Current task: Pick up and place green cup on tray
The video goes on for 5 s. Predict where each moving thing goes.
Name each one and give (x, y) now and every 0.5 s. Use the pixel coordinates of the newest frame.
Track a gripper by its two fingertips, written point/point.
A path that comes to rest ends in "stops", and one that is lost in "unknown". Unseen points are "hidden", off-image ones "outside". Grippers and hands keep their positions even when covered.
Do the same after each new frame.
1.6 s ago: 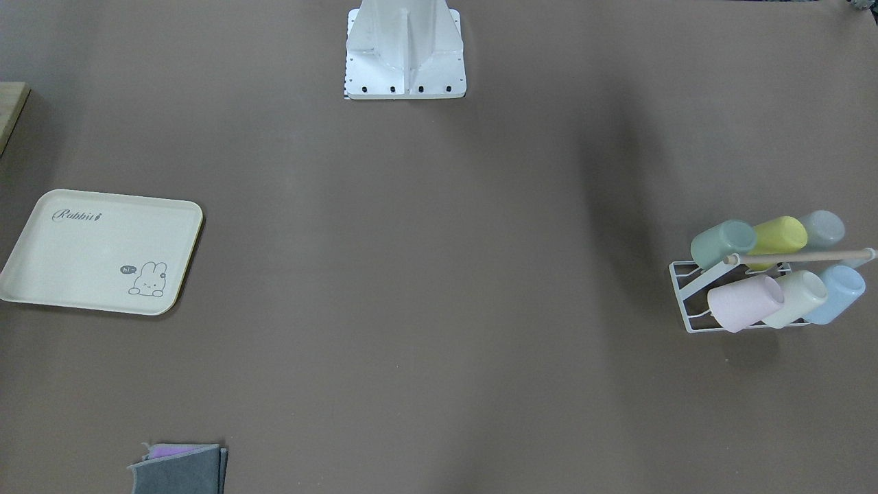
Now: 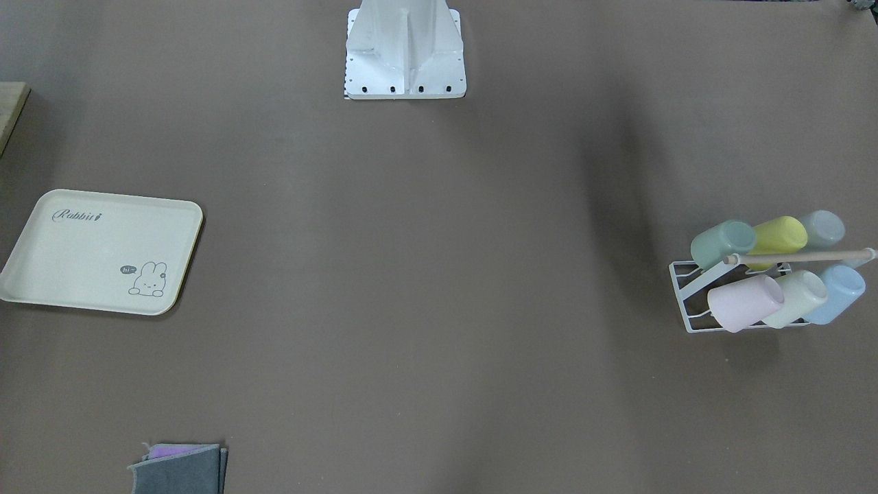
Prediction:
cream rabbit tray: (101, 251) (101, 251) (101, 251) (101, 251) (101, 251) (101, 251) (101, 251) (101, 251) (107, 249) (123, 245) (138, 241)
robot's left gripper: outside outside outside outside outside outside outside/(832, 151) (867, 173)/(801, 146) (832, 181)/(772, 154) (795, 198)/(755, 168) (779, 218)/(759, 184)
robot's right gripper: outside outside outside outside outside (24, 253)/outside (33, 246)/outside (30, 242)/outside (40, 243)/(1, 244) (34, 245)/(22, 245) (35, 242)/(32, 242)

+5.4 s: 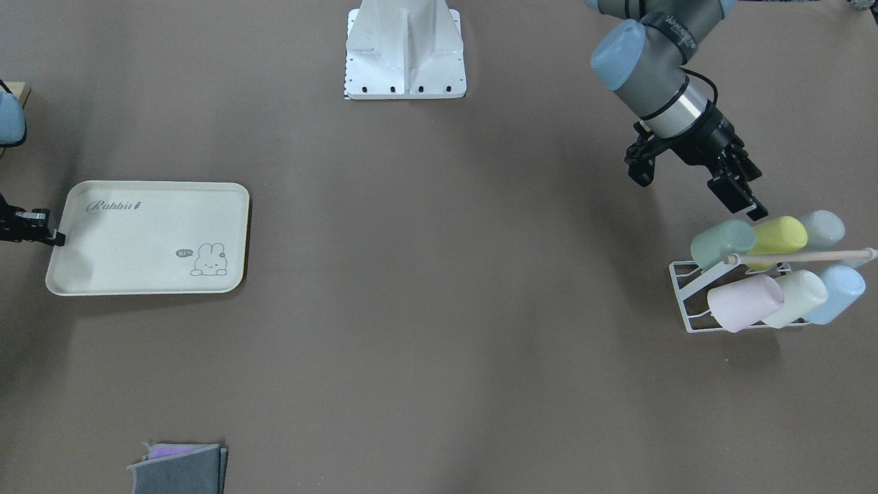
cream rabbit tray: (150, 237) (268, 226) (386, 216) (416, 217) stops
robot's left gripper: (763, 216)/(757, 180) (730, 224)/(740, 187) (706, 238)/(723, 200) (706, 251)/(724, 213) (706, 262)/(724, 224) (714, 271)/(731, 233) (719, 275)/(735, 237) (720, 275)/(736, 237) (727, 277)/(742, 240) (730, 283)/(744, 246) (733, 282)/(744, 252)
robot's right gripper: (65, 239)/(62, 239) (201, 232)/(199, 232) (324, 219)/(321, 220) (347, 218)/(345, 218) (338, 222)/(335, 223) (298, 225)/(270, 225) (142, 225)/(95, 229) outside outside outside outside

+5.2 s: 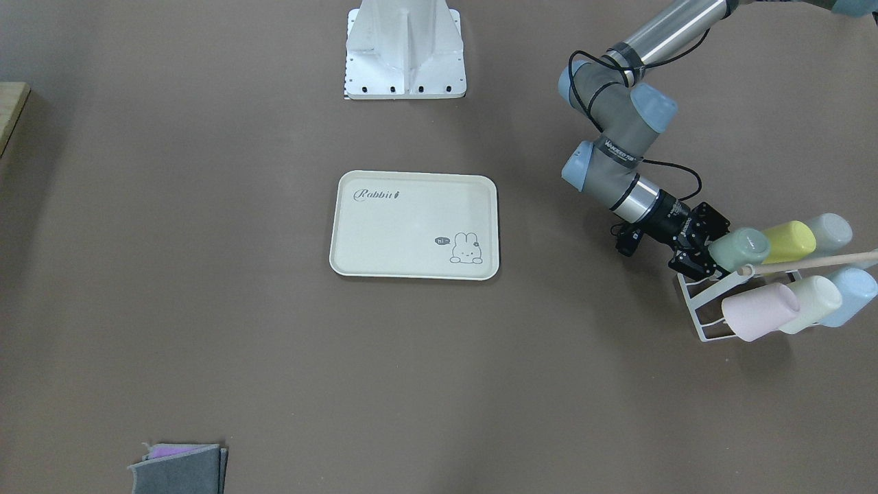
green cup: (738, 251) (753, 235) (767, 218) (769, 205) (709, 205) (647, 204) (571, 192) (496, 181) (426, 172) (413, 199) (406, 208)
robot's left gripper: (733, 281)/(744, 253) (741, 276)/(750, 250) (756, 259)/(765, 232) (769, 236)/(777, 209) (704, 228)/(706, 204) (629, 235)/(630, 219) (548, 235)/(546, 223) (469, 222)/(461, 205) (409, 189)/(399, 164) (393, 216)/(382, 188) (404, 228)/(392, 201)

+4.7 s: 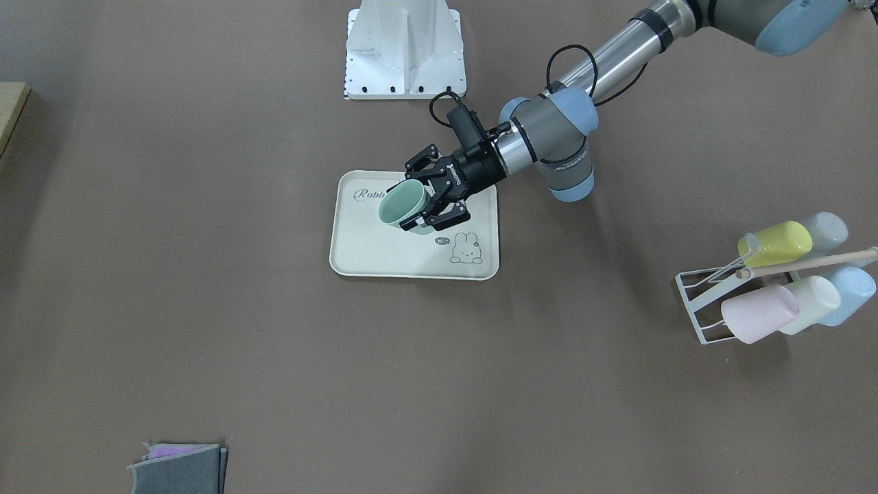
green cup: (409, 207) (404, 208) (401, 208) (399, 208) (403, 214) (408, 218) (416, 220) stops
robot's left gripper: (400, 223)/(389, 195) (400, 226)/(387, 199) (392, 223)/(379, 196) (393, 226)/(379, 199) (399, 233)/(383, 206) (406, 238)/(386, 208) (420, 242)/(396, 205) (417, 236)/(393, 198) (404, 226)/(378, 188) (419, 227)/(389, 194) (471, 242)/(436, 217)

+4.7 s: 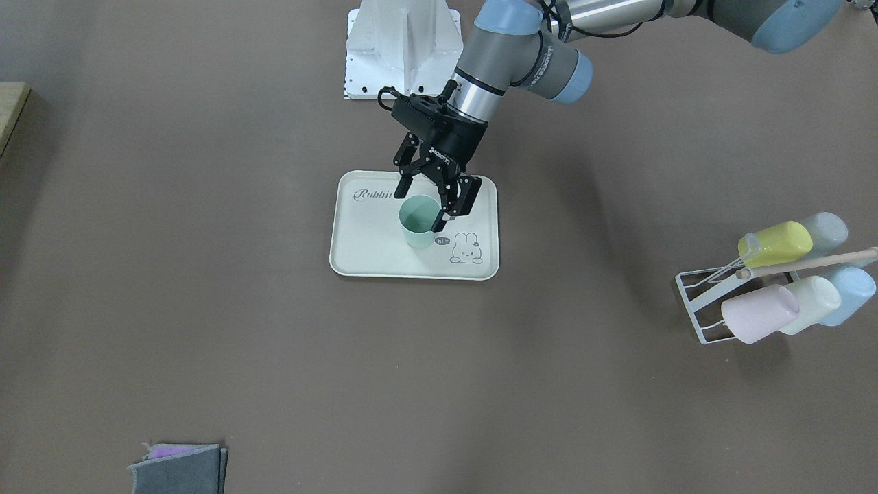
robot's left gripper: (434, 229)/(401, 199) (493, 253)/(459, 231) (569, 287)/(526, 266) (654, 308)/(599, 276) (815, 304)/(746, 269) outside/(863, 227) outside outside outside outside outside

